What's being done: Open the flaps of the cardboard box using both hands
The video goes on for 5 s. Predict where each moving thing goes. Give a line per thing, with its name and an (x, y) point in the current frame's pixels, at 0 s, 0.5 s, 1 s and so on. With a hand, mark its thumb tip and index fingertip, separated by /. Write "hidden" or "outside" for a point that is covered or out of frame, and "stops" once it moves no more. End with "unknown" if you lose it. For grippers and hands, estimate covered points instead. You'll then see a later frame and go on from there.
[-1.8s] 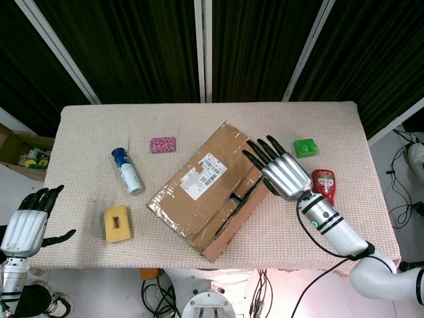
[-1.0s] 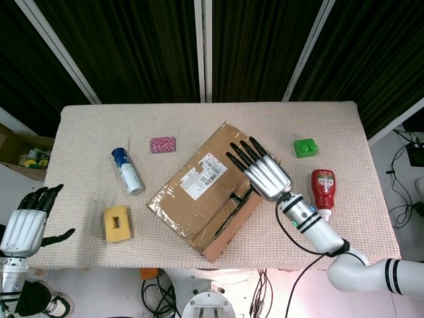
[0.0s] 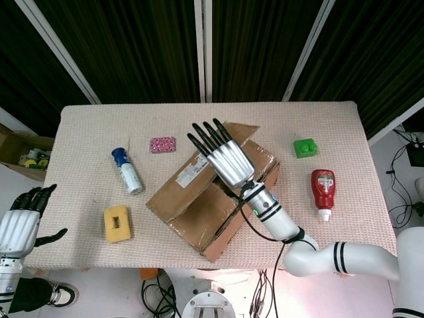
left hand: (67, 229)/(56, 184) (62, 229)/(50, 184) (56, 230)/(45, 185) (71, 218)/(65, 172) (128, 209)/(132, 162) (187, 202)/(190, 164) (209, 200)/(206, 170) (211, 198)/(207, 172) (213, 206)/(211, 178) (213, 205)/(209, 180) (209, 214)/(206, 185)
right hand: (211, 170)/(187, 134) (181, 150)/(156, 113) (179, 148)/(153, 112) (262, 153)/(245, 120) (351, 175)/(355, 139) (386, 184)/(399, 146) (387, 185)/(401, 149) (386, 183)/(398, 147) stops

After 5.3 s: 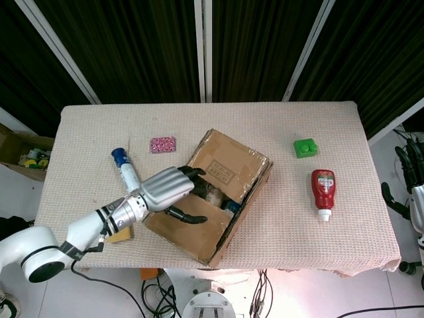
left hand: (207, 219)/(204, 187) (199, 227)/(197, 199) (188, 227)/(182, 204) (185, 227)/(182, 201) (187, 224)/(195, 185) (202, 185)/(229, 148) (207, 180)/(231, 151) (208, 176)/(231, 147) (219, 157)/(240, 123) (237, 123)/(246, 74) (250, 113)/(256, 68)
right hand: (384, 183)/(396, 147) (382, 182)/(394, 146) (381, 182)/(392, 147) (380, 182)/(391, 147) (379, 183)/(390, 148) (386, 184)/(399, 148) (394, 184)/(407, 146) (392, 185)/(407, 147) (396, 184)/(409, 146) (397, 182)/(412, 148) (405, 182)/(421, 148)

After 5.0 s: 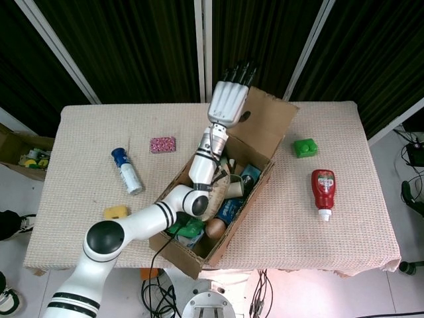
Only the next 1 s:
left hand: (250, 113)/(256, 68) (265, 117)/(253, 75) (141, 172)/(132, 124)

